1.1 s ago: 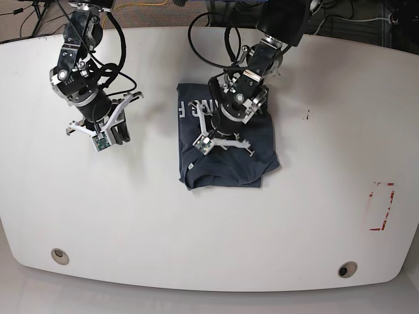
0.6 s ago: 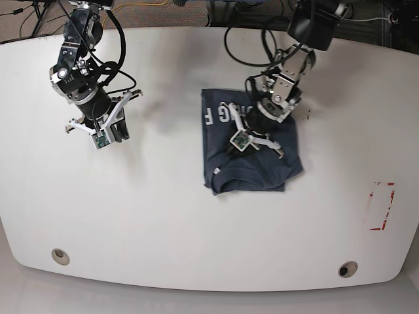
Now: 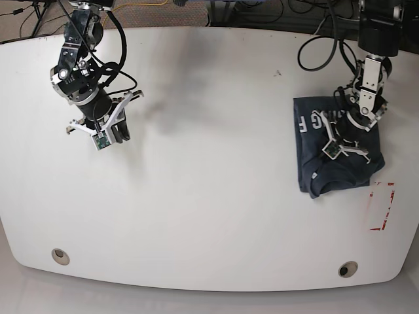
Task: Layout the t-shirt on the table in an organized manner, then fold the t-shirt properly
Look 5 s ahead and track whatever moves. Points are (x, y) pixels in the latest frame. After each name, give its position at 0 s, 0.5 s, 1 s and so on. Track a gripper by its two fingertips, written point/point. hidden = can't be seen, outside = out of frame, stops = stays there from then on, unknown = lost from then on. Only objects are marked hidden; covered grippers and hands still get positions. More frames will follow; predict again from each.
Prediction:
dark blue t-shirt: (338, 145) (381, 129) (393, 120) (396, 120) (402, 118) (405, 114) stops
robot's left gripper: (319, 151)/(316, 148) (371, 141)/(369, 139) (384, 160)/(381, 158) (376, 119)/(373, 118) (388, 112)/(385, 111) (396, 120)/(393, 119) (348, 158)/(344, 157) (316, 123)/(312, 121) (308, 46)/(304, 44) outside outside
robot's right gripper: (126, 140)/(122, 142) (126, 140)/(121, 142) (127, 140)/(122, 142) (127, 140)/(122, 142) (126, 140)/(122, 142) (129, 140)/(125, 142) (127, 149)/(122, 151) (118, 115)/(113, 117) (128, 55)/(123, 56) outside outside

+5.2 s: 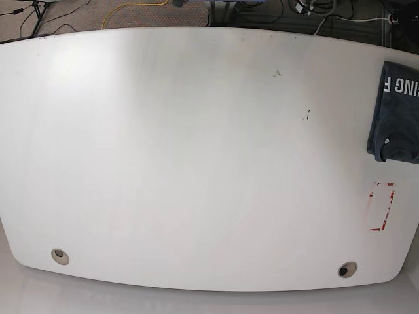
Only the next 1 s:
robot's left gripper: outside (291, 3)/(288, 2) (295, 12)/(289, 10)

